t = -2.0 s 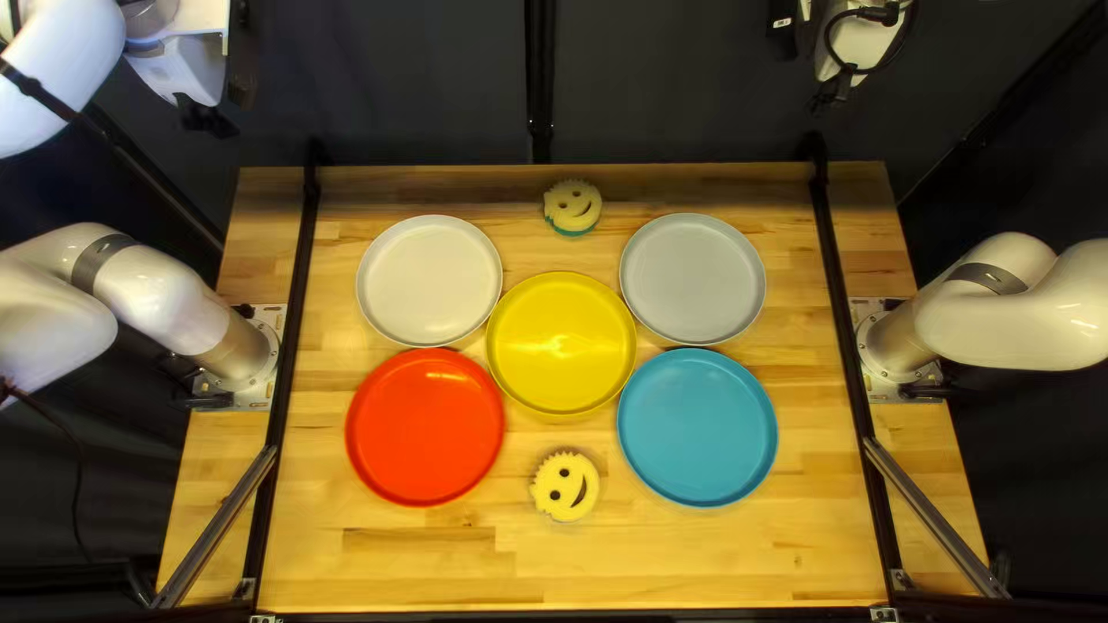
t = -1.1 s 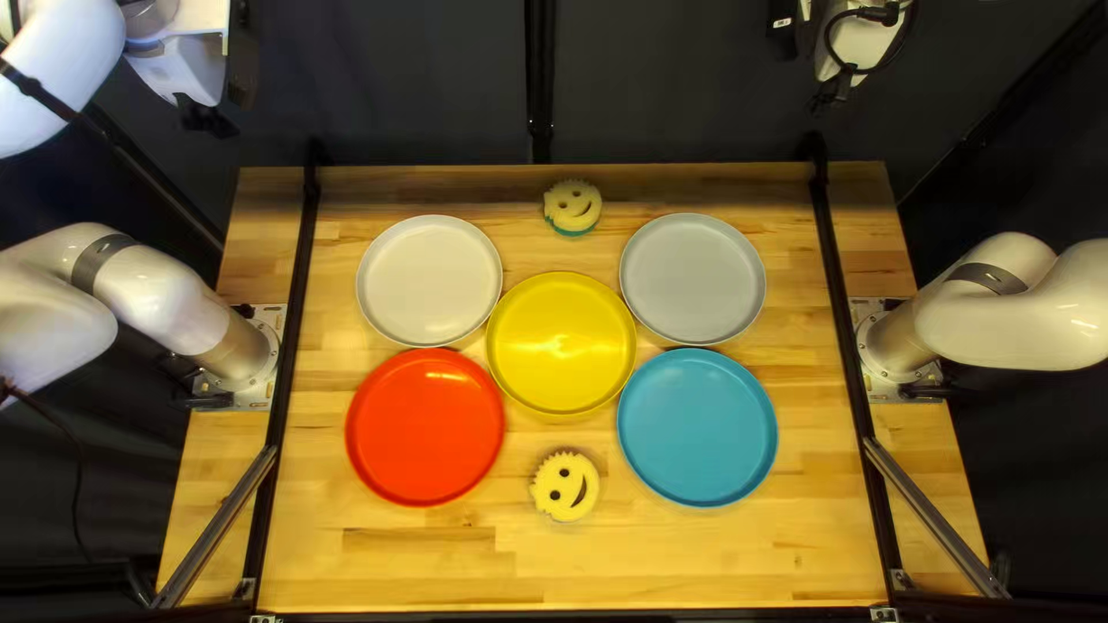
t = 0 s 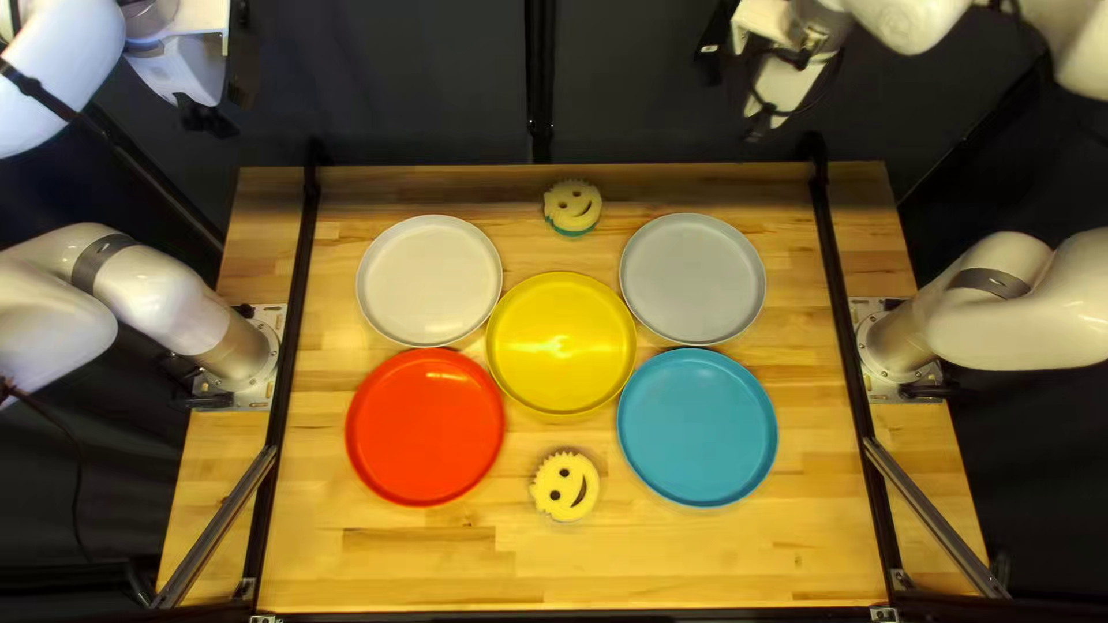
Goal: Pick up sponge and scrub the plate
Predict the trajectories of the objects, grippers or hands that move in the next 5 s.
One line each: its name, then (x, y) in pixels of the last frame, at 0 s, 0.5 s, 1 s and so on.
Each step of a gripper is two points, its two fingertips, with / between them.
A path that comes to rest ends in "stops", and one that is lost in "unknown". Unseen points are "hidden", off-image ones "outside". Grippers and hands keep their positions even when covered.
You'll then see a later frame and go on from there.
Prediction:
robot's right gripper: (744, 150)/(763, 105) (687, 178)/(712, 135) (687, 173)/(712, 131) (647, 185)/(673, 148) (613, 191)/(631, 150) (607, 185)/(624, 145) (592, 194)/(607, 155) (583, 200)/(597, 162) (585, 189)/(585, 189) (586, 188)/(586, 188) (596, 180)/(596, 180)

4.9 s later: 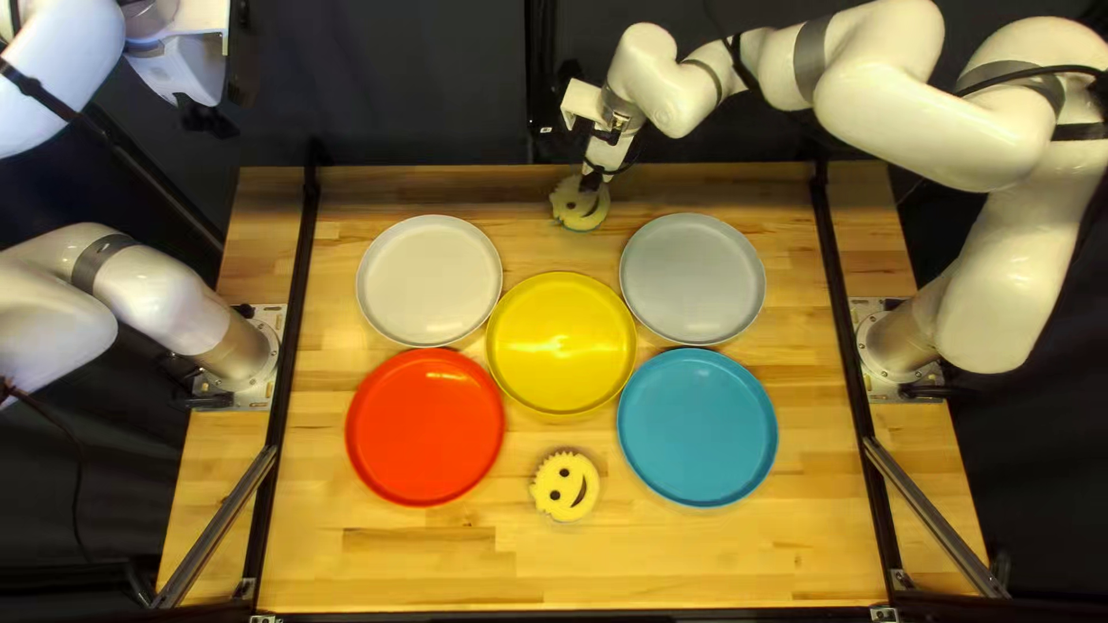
yellow and teal smiley sponge: (580, 202) (612, 211) (636, 228) (642, 246) (649, 253) (667, 274) (680, 290) (676, 287) (679, 287) (682, 287) (687, 294)
robot's right gripper: (593, 181)/(593, 181) (621, 172)/(621, 172) (646, 212)/(646, 212) (650, 220)/(650, 220) (651, 225)/(651, 225) (678, 246)/(678, 246) (687, 273)/(687, 273) (677, 248)/(677, 248) (674, 228)/(674, 228) (684, 253)/(684, 253) (693, 266)/(693, 266)

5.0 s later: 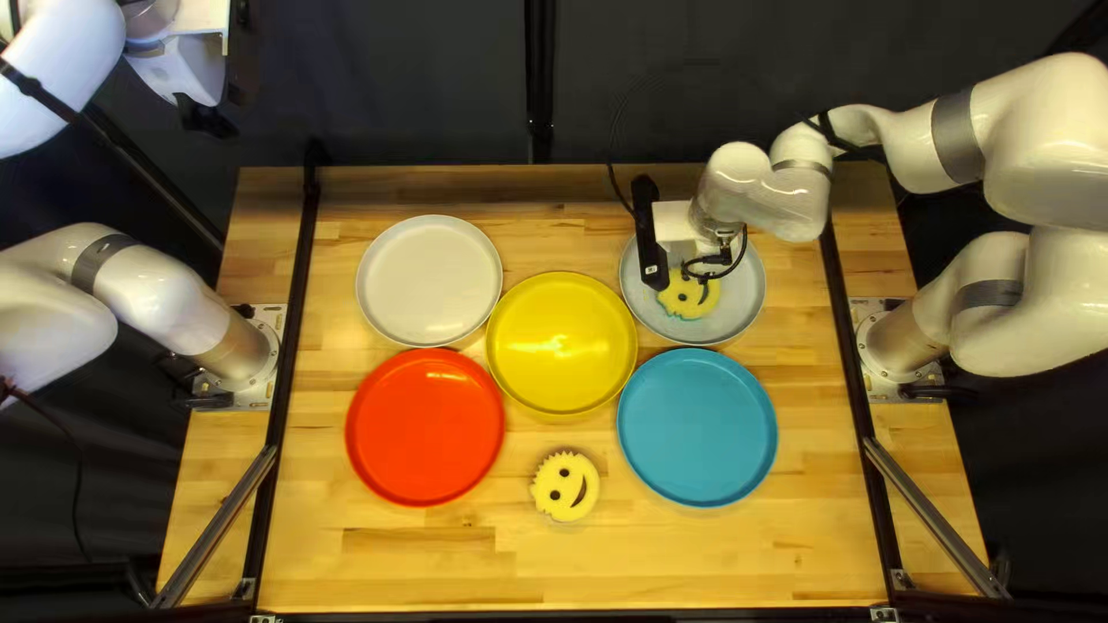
yellow and teal smiley sponge: (687, 294) (687, 251) (689, 253) (701, 280) (708, 284) (710, 264) (713, 256) (717, 267) (713, 263) (708, 258) (705, 242)
robot's right gripper: (693, 266)/(693, 266) (693, 224)/(693, 224) (695, 226)/(695, 226) (704, 256)/(704, 256) (714, 267)/(714, 267) (711, 229)/(711, 229) (715, 225)/(715, 225) (724, 251)/(724, 251) (729, 263)/(729, 263) (710, 232)/(710, 232) (707, 216)/(707, 216)

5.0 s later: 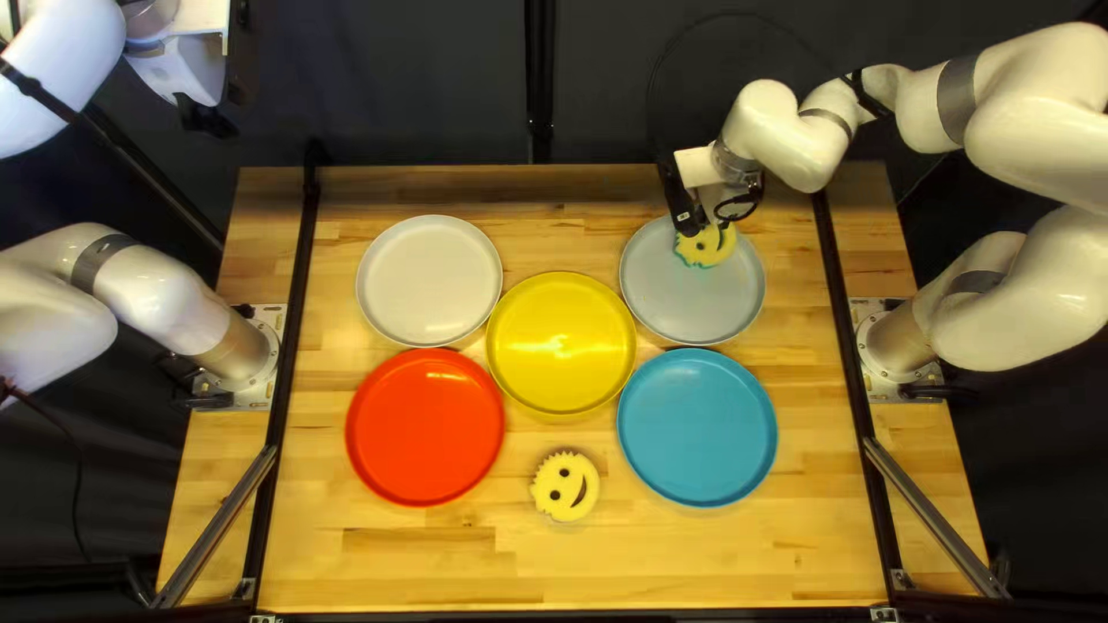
yellow and teal smiley sponge: (705, 242) (706, 257) (704, 269) (697, 256) (688, 251) (686, 282) (687, 311) (687, 333) (687, 340) (688, 358) (696, 390)
robot's right gripper: (707, 216)/(707, 216) (708, 233)/(708, 233) (711, 268)/(711, 268) (700, 229)/(700, 229) (690, 224)/(690, 224) (686, 256)/(686, 256) (692, 265)/(692, 265) (689, 312)/(689, 312) (689, 312)/(689, 312) (688, 327)/(688, 327) (694, 360)/(694, 360)

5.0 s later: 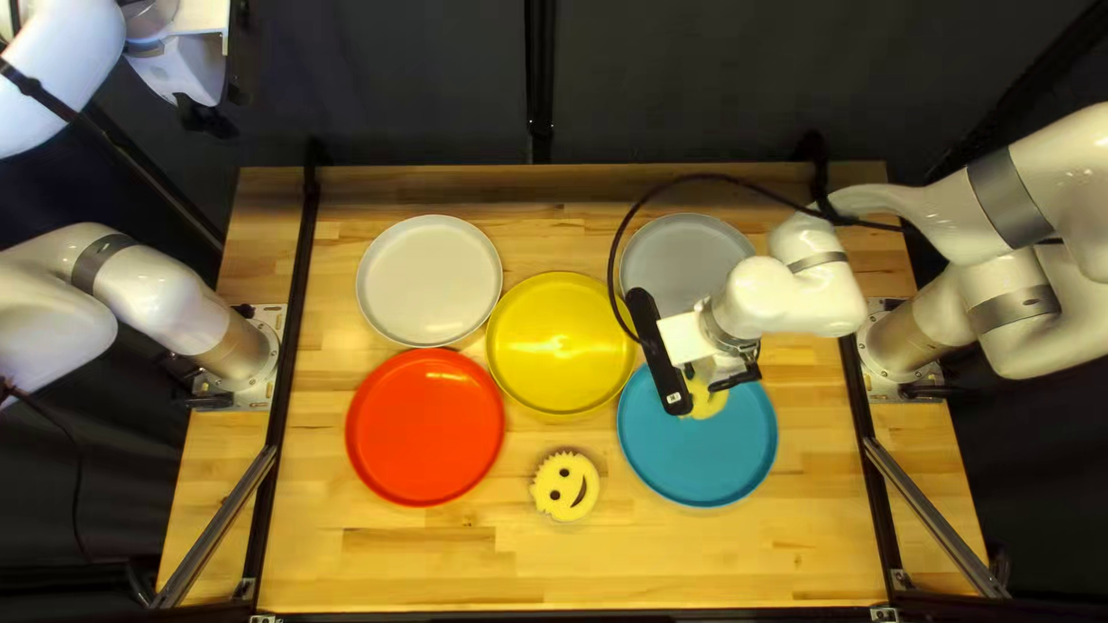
yellow and teal smiley sponge: (698, 393) (713, 403) (727, 439) (727, 417) (727, 395) (734, 422) (732, 444) (716, 419) (703, 396) (698, 430) (698, 445)
robot's right gripper: (696, 363)/(696, 363) (711, 373)/(711, 373) (726, 415)/(726, 415) (724, 390)/(724, 390) (722, 357)/(722, 357) (734, 389)/(734, 389) (729, 422)/(729, 422) (709, 384)/(709, 384) (700, 357)/(700, 357) (693, 400)/(693, 400) (685, 416)/(685, 416)

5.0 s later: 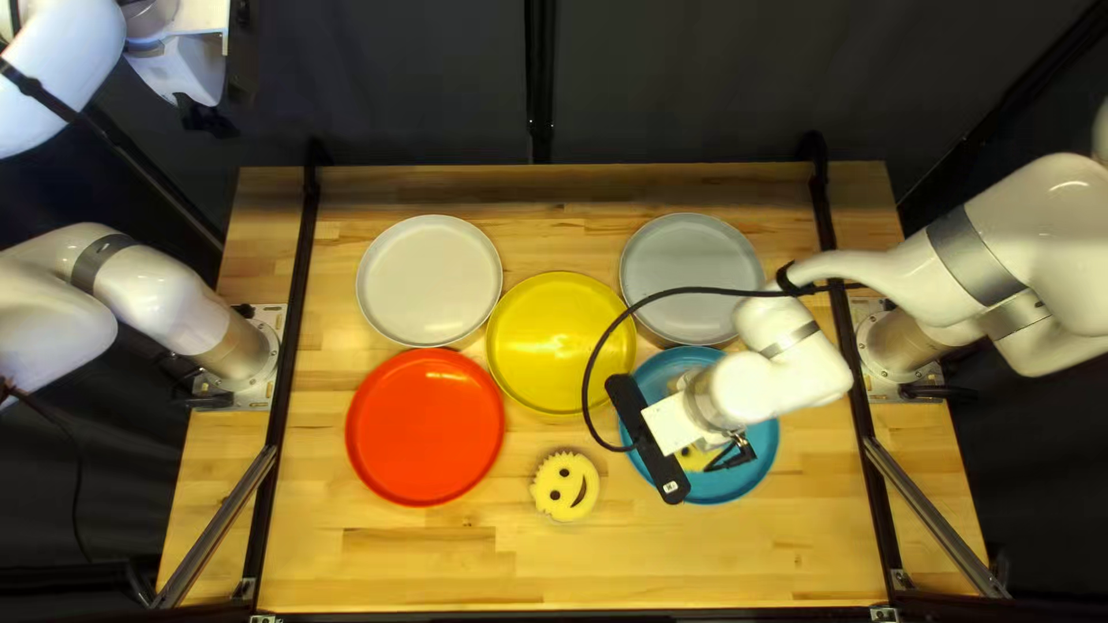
yellow and teal smiley sponge: (698, 447) (680, 399) (680, 415) (679, 432) (676, 433) (670, 396) (674, 394) (670, 428) (677, 443) (682, 392) (690, 412)
robot's right gripper: (684, 416)/(684, 416) (676, 370)/(676, 370) (672, 356)/(672, 356) (670, 392)/(670, 392) (668, 407)/(668, 407) (665, 364)/(665, 364) (674, 356)/(674, 356) (666, 393)/(666, 393) (675, 420)/(675, 420) (677, 363)/(677, 363) (685, 364)/(685, 364)

